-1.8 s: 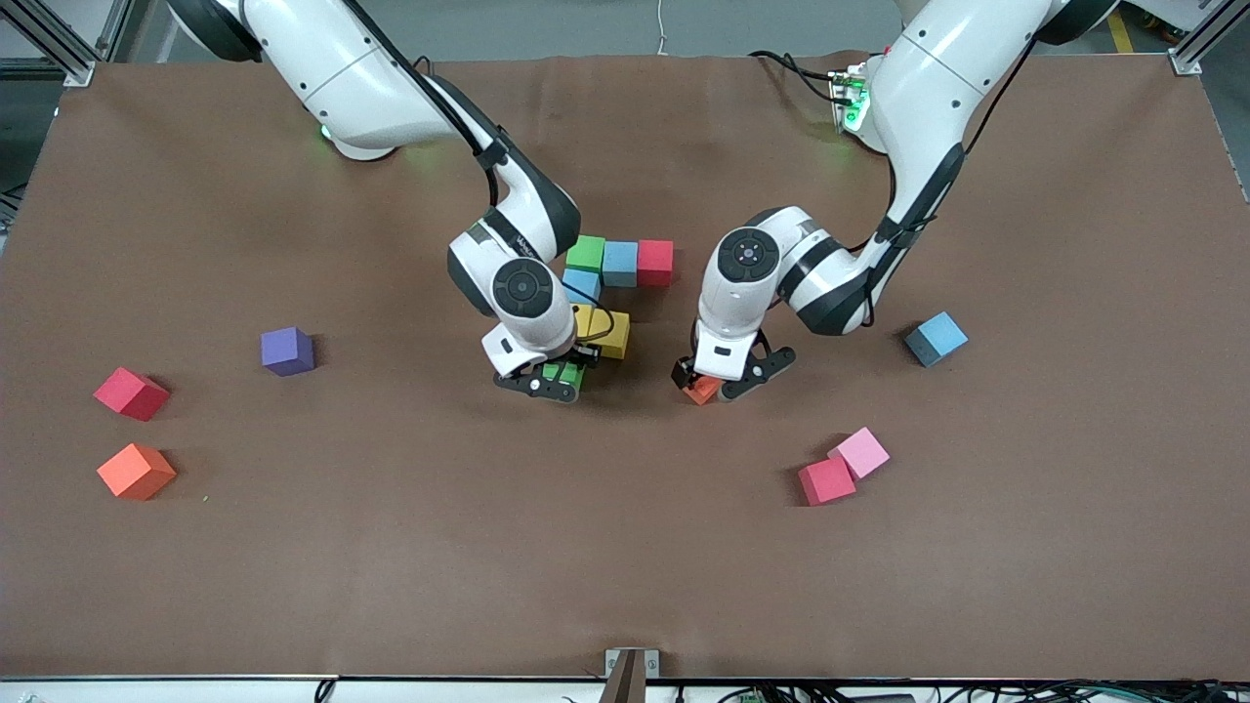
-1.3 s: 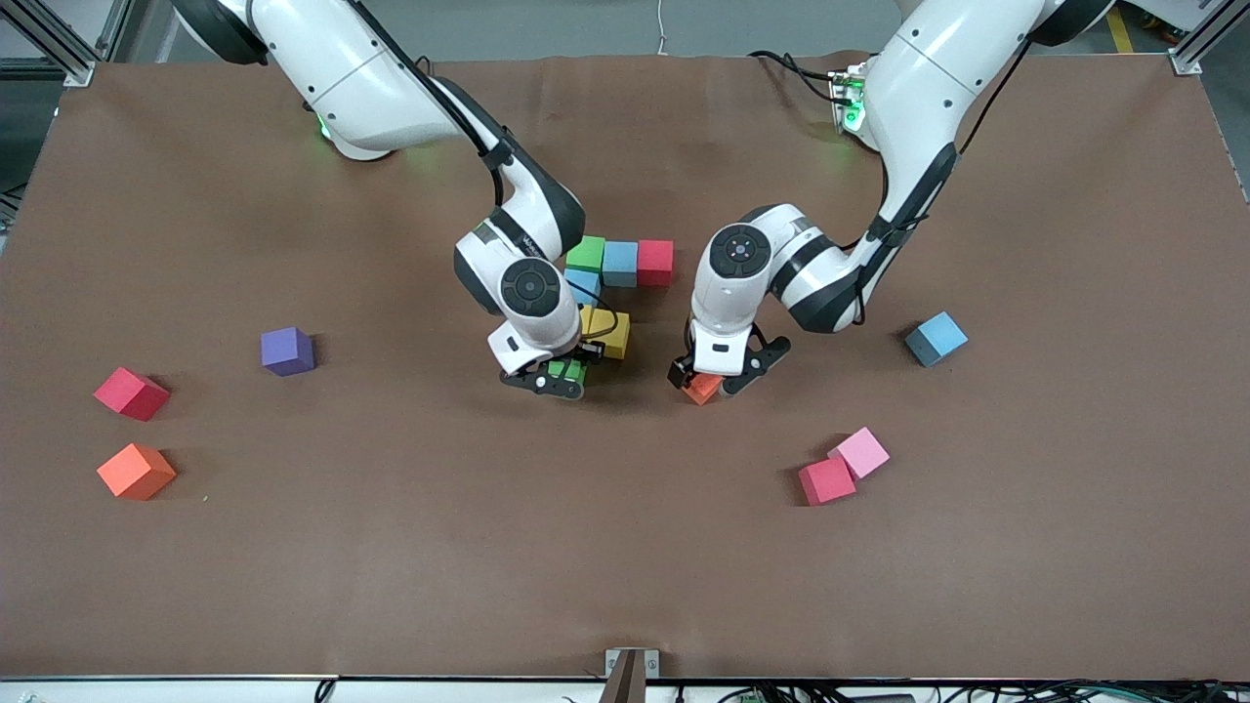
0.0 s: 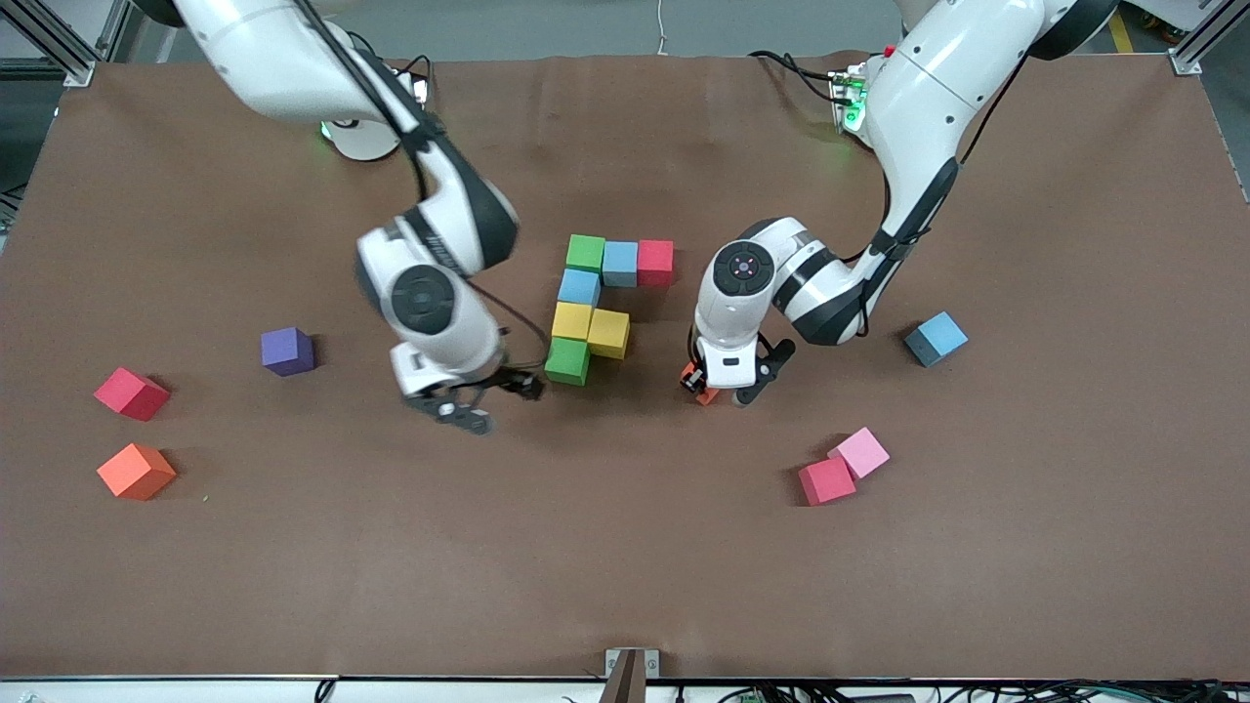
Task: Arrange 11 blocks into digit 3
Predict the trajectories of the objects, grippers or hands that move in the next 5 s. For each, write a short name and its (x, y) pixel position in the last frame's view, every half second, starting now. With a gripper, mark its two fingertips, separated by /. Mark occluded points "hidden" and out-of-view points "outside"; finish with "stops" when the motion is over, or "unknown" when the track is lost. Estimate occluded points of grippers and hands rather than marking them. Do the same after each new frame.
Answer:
orange block: (701, 383) (682, 367) (662, 351) (649, 341) stops
purple block: (287, 351) (287, 351) (287, 351) (287, 351) (288, 351) (289, 351) (283, 359) (314, 379) (400, 395) (461, 403) (522, 411)
robot's left gripper: (699, 390)/(717, 369) (689, 384)/(697, 358) (670, 367)/(671, 339) (651, 349)/(652, 322) (652, 349)/(653, 323) (645, 343)/(646, 317) (647, 347)/(648, 317) (658, 362)/(659, 314) (777, 427)/(762, 374) (874, 464)/(846, 412) (882, 473)/(854, 423)
robot's right gripper: (472, 374)/(523, 394) (304, 385)/(358, 397) (266, 360)/(318, 352) (247, 350)/(297, 338) (243, 359)/(294, 347) (266, 361)/(309, 350) (270, 363)/(302, 356) (282, 389)/(319, 387) (422, 401)/(456, 409) (525, 404)/(558, 408) (527, 412)/(558, 416)

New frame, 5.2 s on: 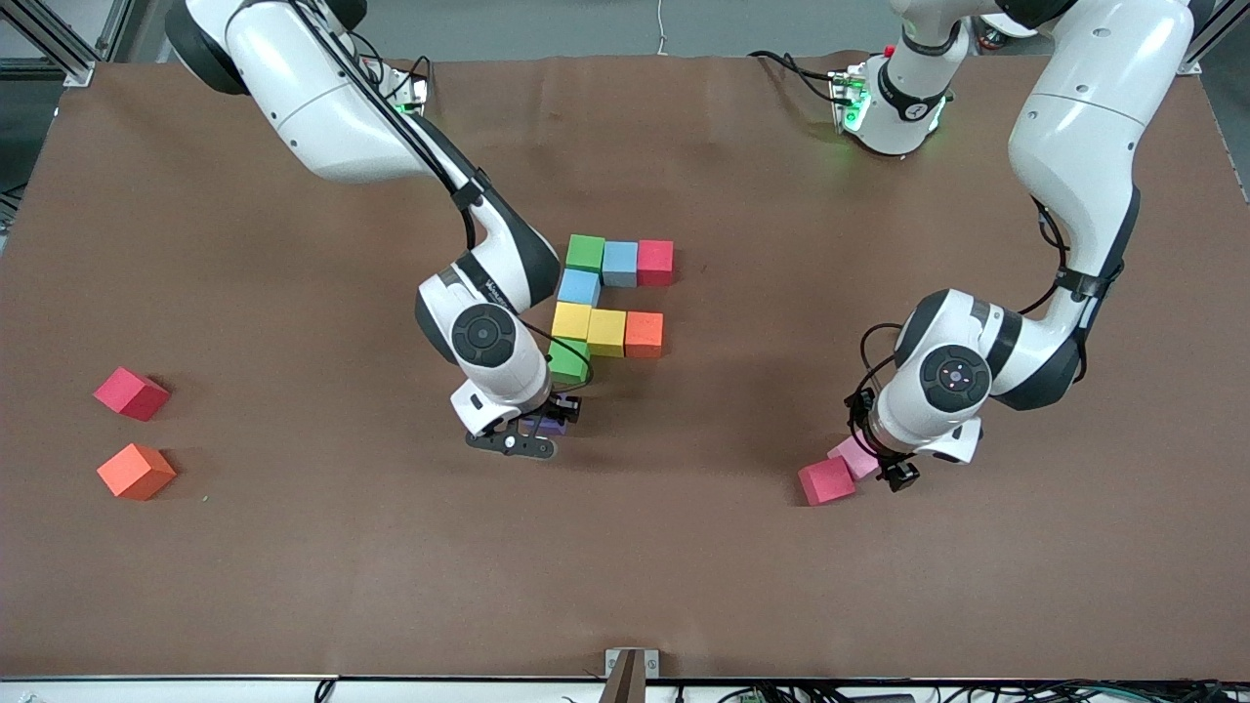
purple block: (547, 414) (555, 412) (560, 410) (561, 404) (560, 400) stops
light pink block: (857, 455) (855, 455) (855, 456) (869, 457) (851, 448) (789, 431) (717, 414) (652, 400) (620, 398) (609, 396) (606, 399)
robot's left gripper: (882, 476)/(855, 426) (879, 479)/(853, 430) (873, 472)/(856, 439) (887, 473)/(872, 443) (885, 460)/(870, 427) (794, 437)/(786, 404) (703, 420)/(702, 388) (656, 413)/(658, 383) (620, 408)/(627, 381) (609, 406)/(617, 380) (606, 409)/(614, 384)
robot's right gripper: (531, 415)/(562, 419) (543, 407)/(574, 412) (548, 408)/(578, 413) (550, 402)/(580, 406) (547, 396)/(577, 401) (548, 395)/(579, 399) (537, 394)/(587, 400) (514, 403)/(566, 413) (472, 411)/(526, 426) (332, 437)/(388, 452) (201, 382)/(267, 392)

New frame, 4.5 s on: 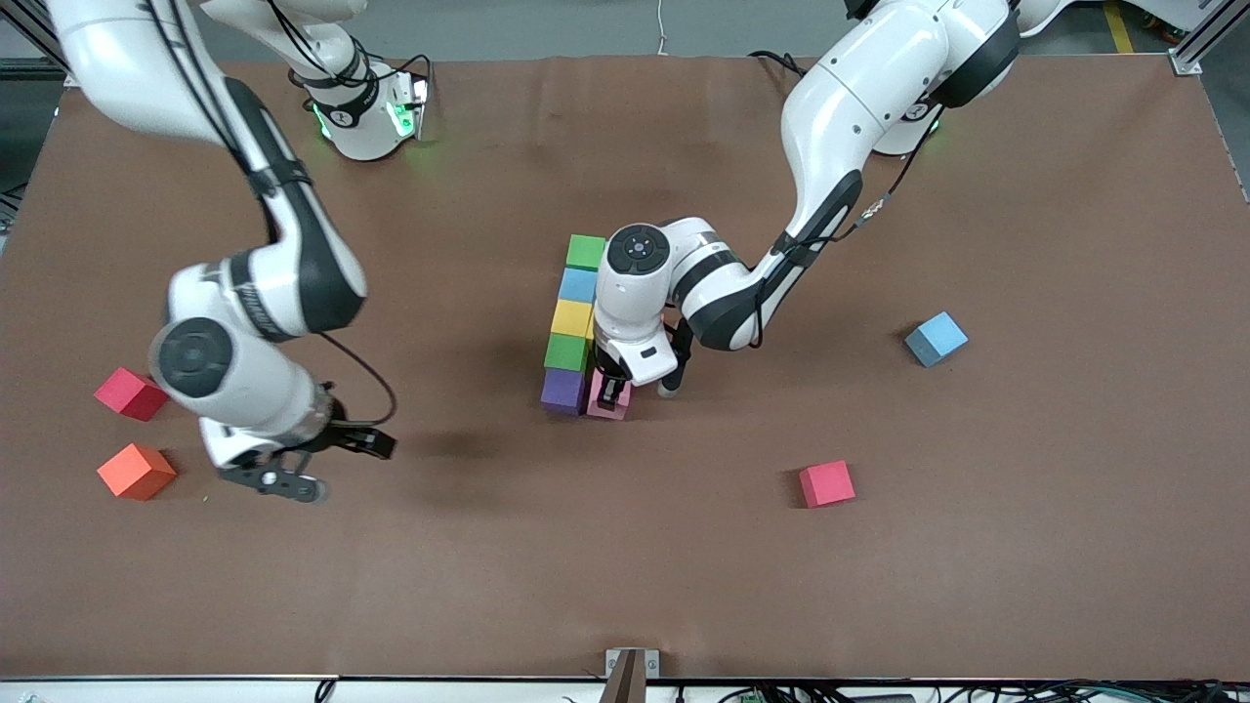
robot's left gripper: (609, 406)/(617, 380) (605, 409)/(614, 384) (602, 411)/(610, 385) (601, 411)/(609, 386) (596, 415)/(610, 372) (597, 424)/(612, 379) (688, 480)/(710, 432) (763, 509)/(801, 469) (809, 498)/(859, 473) (809, 490)/(860, 471) (801, 495)/(851, 479)
robot's right gripper: (330, 437)/(386, 452) (199, 380)/(265, 390) (109, 281)/(185, 289) (104, 241)/(181, 248) (94, 254)/(170, 263) (86, 254)/(162, 264) (87, 256)/(164, 265) (94, 260)/(171, 267) (78, 276)/(154, 286) (71, 281)/(150, 287) (65, 281)/(145, 286)

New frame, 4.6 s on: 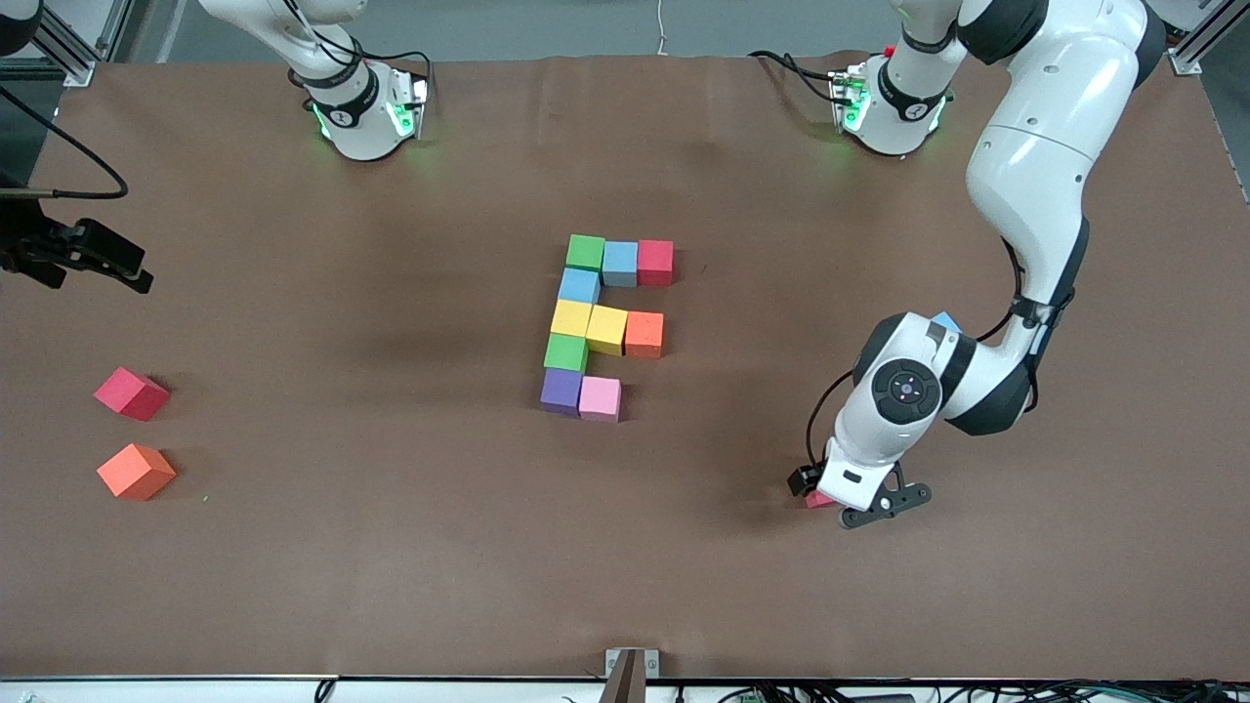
pinkish red block: (826, 484) (825, 486) (824, 488) (766, 460) (707, 432) (676, 422) (656, 416) (648, 410) (640, 405) stops
robot's left gripper: (806, 492)/(856, 474) (802, 495)/(851, 480) (812, 496)/(842, 485) (782, 489)/(804, 468) (704, 443)/(716, 417) (677, 434)/(681, 406) (659, 432)/(659, 404) (641, 422)/(642, 395) (636, 417)/(637, 389) (635, 418)/(636, 381) (633, 423)/(635, 375)

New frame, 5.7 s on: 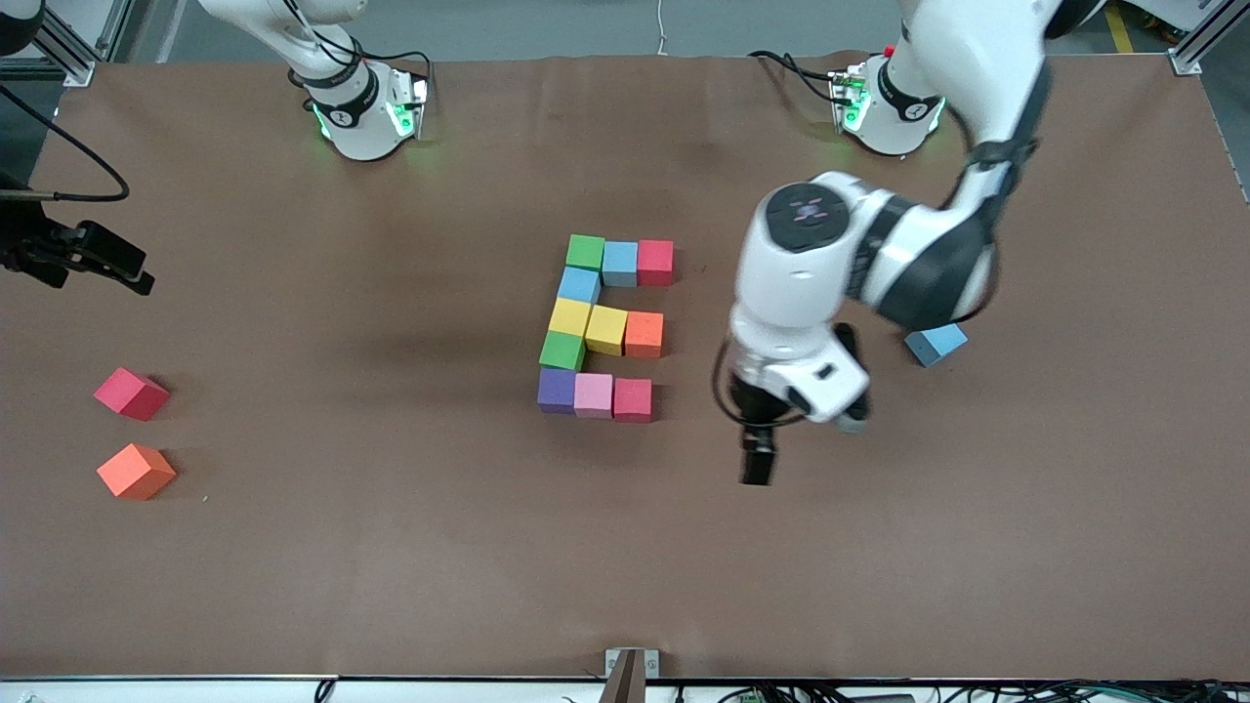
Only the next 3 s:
robot's left gripper: (744, 480)/(742, 419) (894, 498)/(905, 434) (990, 437)/(1032, 391) (1054, 331)/(1120, 306) (1056, 257)/(1134, 248) (1078, 256)/(1159, 251) (1059, 242)/(1146, 243)

